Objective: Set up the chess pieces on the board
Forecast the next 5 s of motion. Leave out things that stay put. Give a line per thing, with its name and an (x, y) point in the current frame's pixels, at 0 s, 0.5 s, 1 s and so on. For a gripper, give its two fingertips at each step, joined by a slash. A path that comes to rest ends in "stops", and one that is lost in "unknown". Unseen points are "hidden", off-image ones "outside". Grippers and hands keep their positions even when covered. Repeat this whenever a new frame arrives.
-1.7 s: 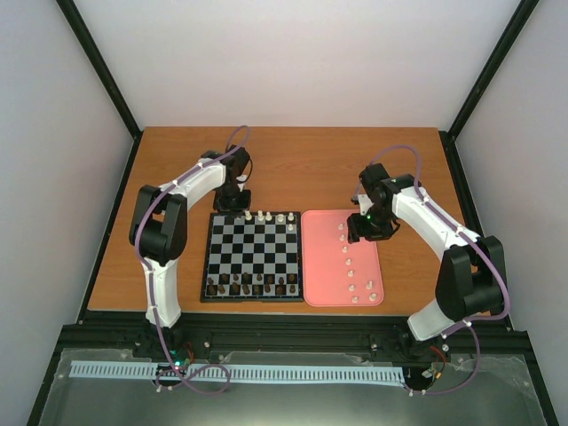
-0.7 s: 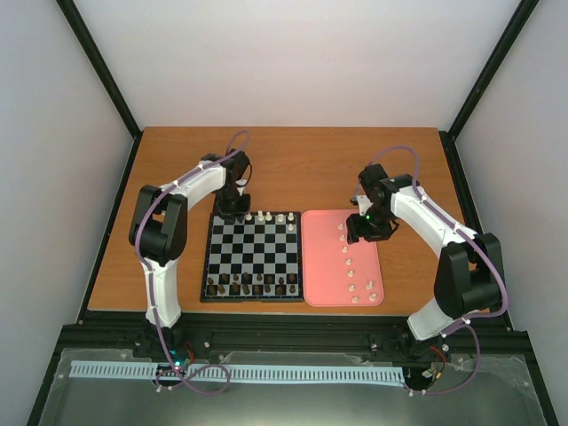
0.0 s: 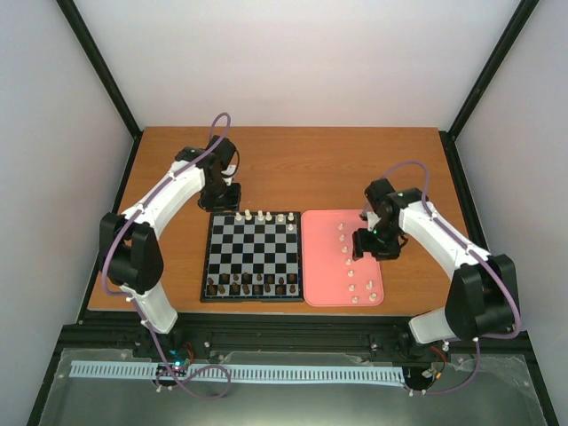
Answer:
white chess knight: (369, 285) (369, 285) (369, 285) (369, 282) (370, 267) hidden (256, 245) (258, 250) stops
robot's left gripper: (224, 211)/(238, 210) (224, 210)/(238, 210) (224, 208)/(238, 208) (224, 208)/(238, 208) (218, 210)/(232, 209) (193, 216)/(207, 212) (190, 215)/(203, 210) (191, 216)/(204, 211) (197, 213)/(215, 208) (246, 247)/(262, 248) (254, 255)/(266, 256)
robot's right gripper: (354, 258)/(376, 259) (359, 283)/(378, 286) (364, 283)/(376, 284) (369, 285)/(373, 286) (365, 252)/(366, 252) (286, 227)/(287, 227) (256, 248)/(257, 248) (253, 251)/(262, 247) (267, 232)/(282, 226) (343, 261)/(361, 261) (351, 262)/(369, 264)

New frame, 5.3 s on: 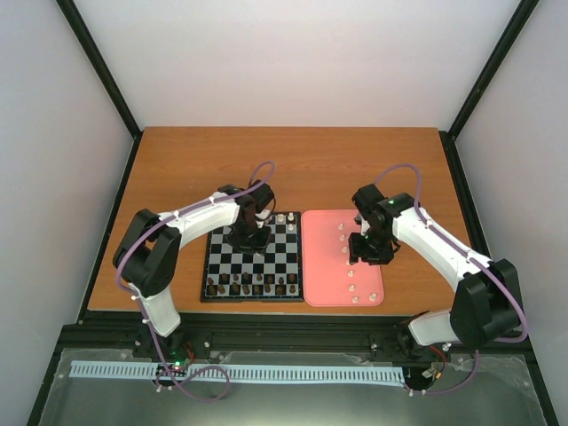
white chess knight: (258, 250) (258, 250) hidden hidden hidden hidden (226, 218) stops
robot's left gripper: (255, 254)/(265, 255) (260, 254)/(261, 254) (258, 249)/(260, 249) (222, 234)/(224, 234) (226, 220)/(227, 220) (227, 218)/(228, 218) (226, 221)/(227, 221) (225, 222)/(227, 222) (224, 222)/(230, 223) stops

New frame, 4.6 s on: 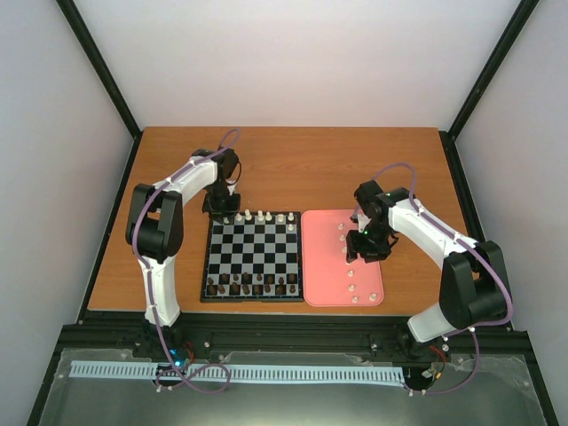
white chess rook: (373, 296) (373, 296) (373, 296) (373, 296) (373, 296) (373, 296) (360, 271) (309, 231) (258, 239) (258, 248) (258, 248)
robot's left gripper: (224, 223)/(232, 223) (218, 219)/(230, 220) (210, 201)/(225, 200) (211, 200)/(226, 199) (212, 200)/(227, 199) (212, 199)/(227, 199) (210, 199)/(225, 198) (189, 205)/(203, 200) (184, 209)/(197, 203) stops
robot's right gripper: (348, 260)/(365, 261) (347, 260)/(364, 261) (354, 273)/(375, 276) (362, 291)/(380, 295) (365, 291)/(378, 294) (371, 295)/(375, 296) (369, 271)/(371, 272) (303, 224)/(306, 224) (254, 241)/(257, 240) (257, 248)/(259, 247) (252, 248)/(262, 243)

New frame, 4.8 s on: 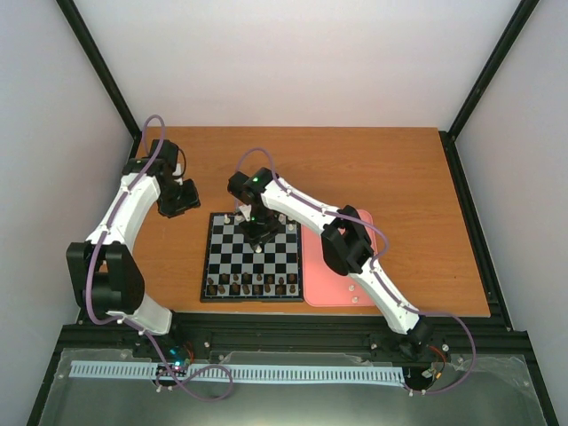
robot's left gripper: (184, 211)/(198, 205) (190, 211)/(205, 206) (243, 240)/(259, 242) (250, 249)/(262, 250) (256, 250)/(262, 251) (257, 251)/(262, 251) (255, 248)/(258, 248) (210, 221)/(212, 220) (210, 217)/(212, 217) stops
robot's right gripper: (253, 250)/(262, 245) (257, 228)/(273, 220) (331, 234)/(350, 233) (340, 236)/(358, 235) (340, 236)/(358, 235) (339, 235)/(357, 234) (339, 235)/(357, 234) stops

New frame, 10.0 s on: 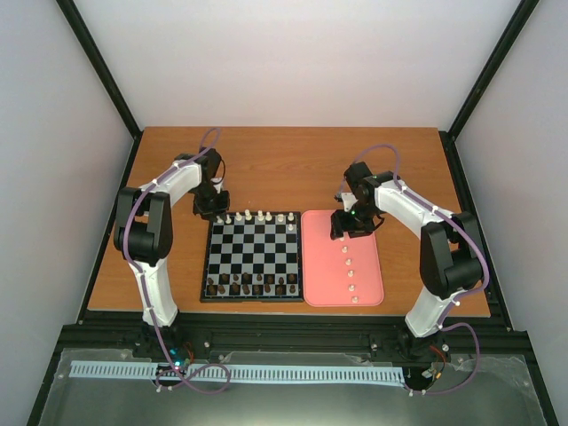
white chess pawn: hidden hidden hidden hidden (341, 226) (341, 226) (341, 226) (341, 222) (334, 212) hidden (280, 229)
robot's left gripper: (219, 221)/(226, 220) (217, 221)/(227, 220) (215, 220)/(225, 219) (211, 206)/(223, 204) (196, 189)/(225, 184) (194, 188)/(225, 182) (194, 188)/(225, 183) (194, 189)/(225, 183) (190, 204)/(222, 198) (173, 221)/(204, 209) (174, 219)/(205, 207)
robot's right gripper: (332, 237)/(349, 237) (331, 238)/(348, 237) (331, 238)/(348, 237) (331, 235)/(349, 234) (334, 224)/(351, 222) (336, 225)/(348, 224) (337, 227)/(345, 226) (340, 225)/(341, 225) (312, 205)/(313, 205) (276, 226)/(277, 225) (280, 227)/(281, 227)

